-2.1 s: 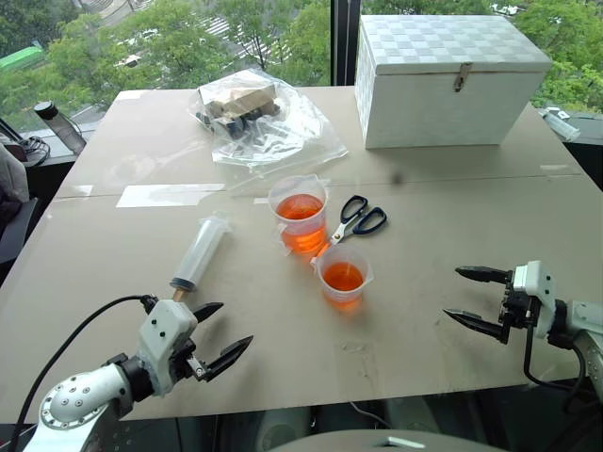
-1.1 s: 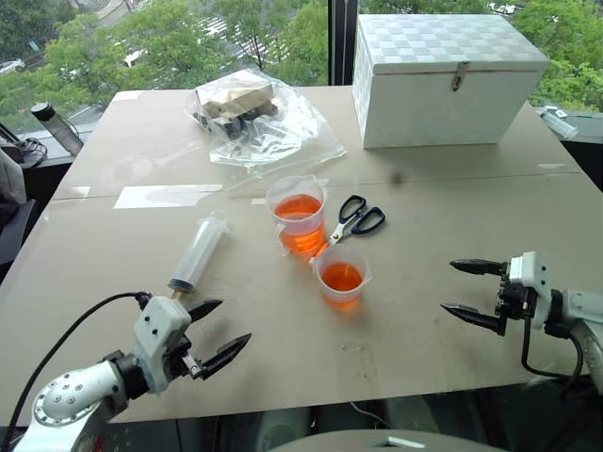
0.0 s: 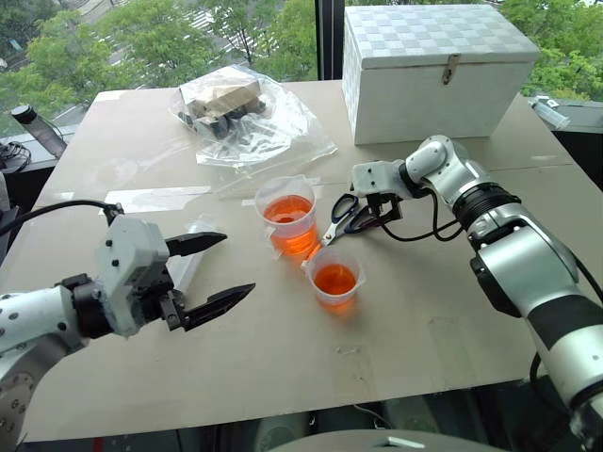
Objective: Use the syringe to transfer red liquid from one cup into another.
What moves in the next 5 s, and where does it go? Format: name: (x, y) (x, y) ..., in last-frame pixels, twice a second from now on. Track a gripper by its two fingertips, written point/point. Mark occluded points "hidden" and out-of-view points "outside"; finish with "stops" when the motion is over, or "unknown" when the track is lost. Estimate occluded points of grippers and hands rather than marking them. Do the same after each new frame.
blue-handled scissors: (345, 222) (346, 222) (360, 226) (373, 229) (373, 228) (371, 227) (373, 225) stops
left gripper: (227, 236)/(255, 283) (224, 237)/(255, 282) (223, 235)/(253, 282) (230, 232)/(257, 281) (241, 226)/(263, 280) (247, 223)/(267, 280) (255, 213)/(275, 271) (260, 208)/(279, 266) stops
right gripper: (349, 196)/(352, 229) (347, 202)/(353, 227) (377, 210)/(382, 230) (391, 214)/(397, 233) (384, 217)/(389, 229) (384, 217)/(388, 229) (415, 213)/(417, 223) (418, 211)/(420, 223) (393, 213)/(396, 230) (396, 210)/(398, 229) (394, 208)/(397, 227)

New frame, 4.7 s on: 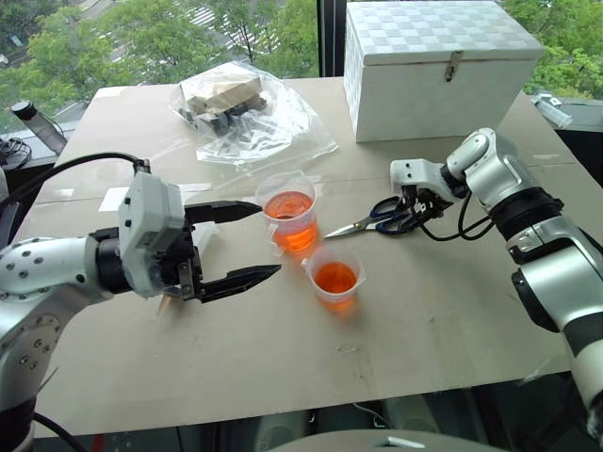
blue-handled scissors: (377, 220) (375, 220) (375, 221) (428, 215) (497, 227) (504, 228) (509, 229) stops
left gripper: (263, 208)/(282, 266) (263, 207)/(283, 265) (264, 207)/(283, 265) (273, 194)/(293, 253) (318, 169)/(338, 227) (233, 172)/(268, 207) (187, 204)/(226, 221) (188, 226)/(225, 234) (197, 224)/(231, 233) stops
right gripper: (397, 208)/(399, 229) (393, 207)/(396, 226) (395, 214)/(398, 224) (450, 210)/(451, 220) (519, 232)/(518, 239) (461, 195)/(460, 226) (424, 191)/(424, 237) (422, 199)/(420, 247) (429, 199)/(424, 247) (426, 198)/(419, 248) (423, 193)/(418, 252)

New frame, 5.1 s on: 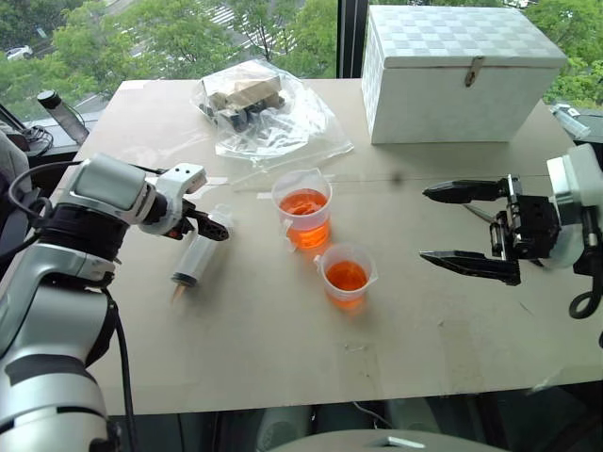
large clear plastic syringe: (199, 253) (198, 249) (200, 234) (236, 86) (285, 113) (300, 163) (302, 166) (301, 165) (296, 157) (294, 152) (301, 156)
left gripper: (198, 222)/(229, 236) (201, 223)/(226, 235) (204, 212)/(226, 223) (220, 44)/(257, 58) (273, 82)/(306, 96) (292, 141)/(320, 156) (294, 148)/(322, 161) (293, 148)/(321, 160) (287, 140)/(316, 152) (286, 137)/(314, 149) (294, 145)/(320, 158)
right gripper: (422, 192)/(418, 253) (419, 192)/(415, 253) (417, 192)/(412, 253) (414, 122)/(402, 186) (416, 54)/(386, 101) (374, 61)/(345, 94) (318, 97)/(306, 113) (295, 108)/(289, 116) (290, 94)/(285, 101) (291, 82)/(285, 89) (301, 65)/(296, 69)

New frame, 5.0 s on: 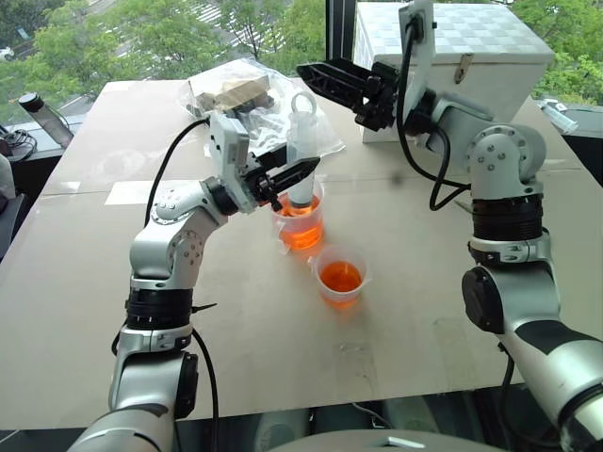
large clear plastic syringe: (301, 156) (296, 122) (304, 100) (340, 140) (363, 183) (370, 198) (371, 202) (373, 213) (369, 216) (359, 193) (327, 138)
left gripper: (294, 145)/(320, 158) (287, 109)/(317, 126) (291, 88)/(326, 105) (328, 129)/(363, 149) (353, 170)/(383, 194) (361, 185)/(389, 211) (363, 189)/(390, 214) (367, 198)/(393, 222) (366, 195)/(392, 219) (352, 173)/(382, 195) (315, 115)/(352, 133)
right gripper: (301, 65)/(296, 69) (352, 86)/(340, 94) (391, 149)/(379, 169) (425, 167)/(414, 192) (426, 112)/(420, 138) (398, 119)/(390, 143) (383, 138)/(377, 153) (379, 163)/(376, 172) (379, 169)/(376, 181) (397, 150)/(393, 171) (432, 143)/(430, 151)

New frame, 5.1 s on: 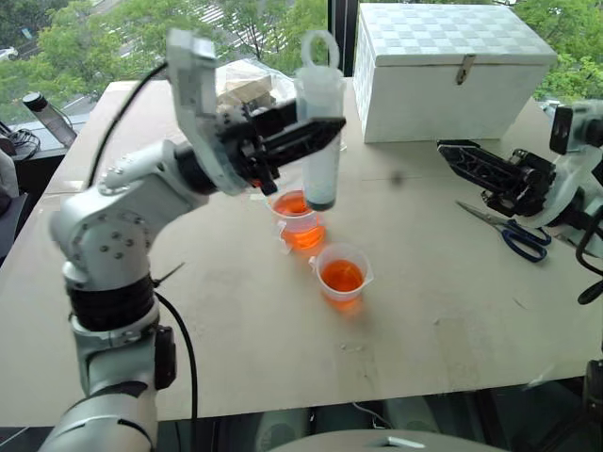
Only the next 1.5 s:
large clear plastic syringe: (320, 127) (193, 195) (210, 234) (209, 235)
left gripper: (307, 104)/(346, 121) (188, 169)/(217, 178) (204, 211)/(236, 220) (242, 226)/(271, 259)
right gripper: (439, 141)/(437, 147) (435, 180)/(431, 189) (438, 219)/(430, 235) (463, 264)/(445, 298)

